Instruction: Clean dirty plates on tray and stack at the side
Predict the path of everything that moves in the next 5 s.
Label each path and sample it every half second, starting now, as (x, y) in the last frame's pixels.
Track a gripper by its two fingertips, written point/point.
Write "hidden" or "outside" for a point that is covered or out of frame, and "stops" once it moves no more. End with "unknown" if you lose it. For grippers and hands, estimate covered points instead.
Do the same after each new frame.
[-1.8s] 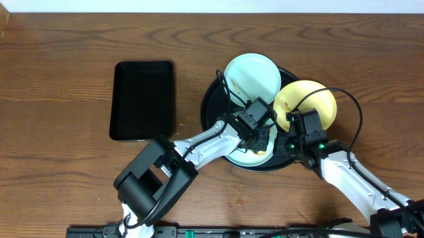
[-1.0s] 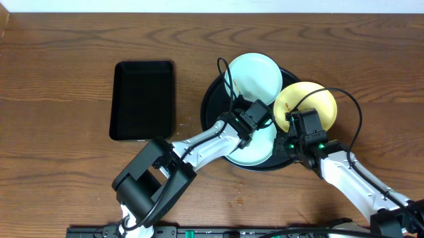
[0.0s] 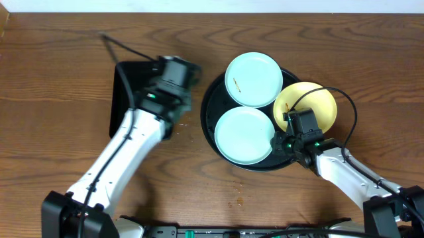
light green plate: (244, 135) (253, 129) (261, 123) (270, 117) (267, 112) (264, 107) (292, 100) (366, 90) (383, 95) (372, 99) (372, 100)
robot's left gripper: (166, 92)/(167, 92) (137, 96)/(138, 96) (136, 105)/(148, 102) (129, 106)/(154, 101) stops
robot's right gripper: (271, 142)/(279, 143) (274, 143)/(274, 143) (282, 130)/(282, 130) (295, 110)/(295, 110) (288, 97)/(288, 97) (303, 90)/(303, 90) (293, 93)/(293, 93) (418, 81)/(418, 81) (413, 108)/(413, 108) (390, 105)/(401, 115) (335, 78)/(356, 77)

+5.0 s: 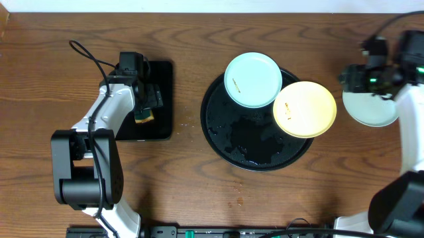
yellow plate: (305, 109) (305, 109) (311, 109) (307, 110) (304, 110) (302, 112) (298, 116) (274, 128) (260, 134) stops
robot's right gripper: (335, 78)/(356, 77) (318, 104)/(335, 101) (320, 112)/(333, 111) (317, 94)/(337, 92) (336, 100)/(357, 100) (332, 107)/(332, 107) (328, 115)/(328, 115) (293, 131)/(293, 131) (282, 120)/(294, 121) (284, 132)/(291, 133) (284, 130)/(291, 131)

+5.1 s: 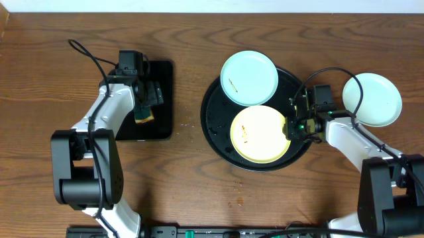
yellow and green sponge: (143, 111) (144, 110) (146, 109) (147, 108) (148, 107) (150, 106) (148, 103) (147, 101) (148, 102) (156, 100) (182, 107)
robot's left gripper: (130, 103)/(155, 97) (139, 100)/(158, 97) (139, 100)/(158, 97) (140, 123)/(157, 121) (137, 122)/(160, 119) (142, 100)/(156, 99) (147, 99)/(148, 99) (143, 92)/(144, 92) (145, 95)/(147, 95) (154, 95)/(155, 95) (195, 99)/(196, 99)
robot's right gripper: (284, 130)/(291, 131) (283, 130)/(291, 131) (282, 130)/(291, 130) (282, 130)/(291, 130) (282, 130)/(291, 130) (281, 130)/(291, 130) (275, 128)/(293, 128) (274, 127)/(293, 128) (286, 128)/(292, 128) stops

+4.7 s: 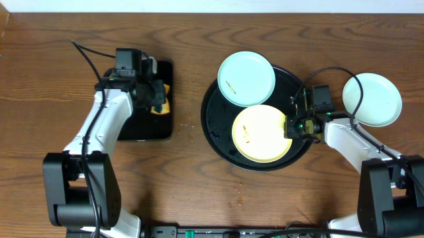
yellow and green sponge: (160, 99) (193, 111) (226, 123) (245, 131) (245, 131) (247, 133) (252, 138) (257, 133) (246, 95) (197, 95) (149, 100)
robot's left gripper: (160, 95)/(161, 95) (216, 106)/(217, 107) (248, 123)/(250, 123) (244, 123)/(245, 123) (245, 124)/(246, 125) (250, 128)/(251, 129) (254, 133)/(255, 134) (261, 137)/(262, 138) (238, 78)/(240, 78) (188, 89)/(190, 89) (138, 92)/(139, 92)

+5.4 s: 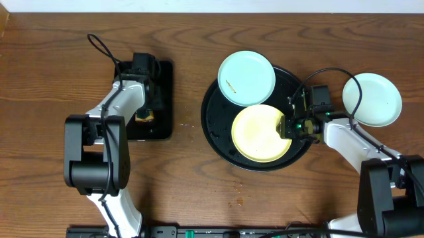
yellow plate: (262, 134) (266, 127) (274, 108) (277, 104) (279, 102) (279, 100) (329, 88) (364, 85) (369, 93) (373, 100) (373, 100)
robot's right gripper: (278, 129)/(290, 130) (288, 130)/(288, 130) (305, 103)/(305, 103) (305, 96)/(305, 96) (294, 94)/(294, 94) (295, 92)/(295, 92) (359, 87)/(359, 87) (418, 97)/(418, 97) (409, 96)/outside (325, 79)/(340, 82) (267, 81)/(284, 76)

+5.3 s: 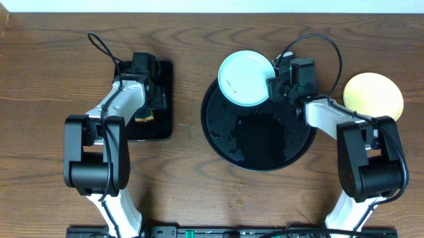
light green plate: (246, 79) (254, 93) (253, 105) (253, 105) (252, 107) (257, 113) (266, 118) (266, 118) (265, 117) (263, 114) (272, 109)
robot's right gripper: (269, 80)/(282, 77) (278, 91)/(278, 91) (288, 103)/(295, 105) (270, 96)/(289, 90) (271, 99)/(280, 95) (290, 105)/(290, 105) (292, 113)/(298, 115) (290, 109)/(305, 108) (283, 102)/(295, 99) (289, 102)/(289, 102) (299, 114)/(299, 114)

